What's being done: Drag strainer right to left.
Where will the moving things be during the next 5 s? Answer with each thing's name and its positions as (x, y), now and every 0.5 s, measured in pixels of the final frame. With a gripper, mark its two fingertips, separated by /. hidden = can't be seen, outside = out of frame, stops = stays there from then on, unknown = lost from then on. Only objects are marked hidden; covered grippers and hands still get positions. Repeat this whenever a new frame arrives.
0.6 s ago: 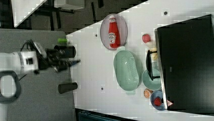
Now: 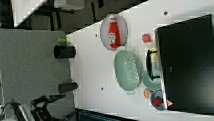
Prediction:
green oval strainer: (127, 71) (127, 71) (127, 71) (127, 71) (127, 70) (122, 71) (115, 74) (107, 76) (103, 75) (99, 73) (95, 73)
robot gripper: (66, 96)/(75, 114) (93, 81)/(100, 97) (119, 68)/(123, 81) (124, 66)/(127, 79) (125, 64)/(128, 76) (119, 64)/(122, 76) (112, 67)/(114, 78) (105, 68)/(106, 80) (101, 67)/(102, 79) (97, 66)/(97, 77) (93, 67)/(94, 77)

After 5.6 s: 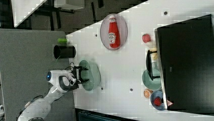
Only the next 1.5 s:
robot gripper: (89, 69)/(90, 80) (79, 61)/(84, 73) (70, 53)/(78, 65) (65, 48)/(74, 62)

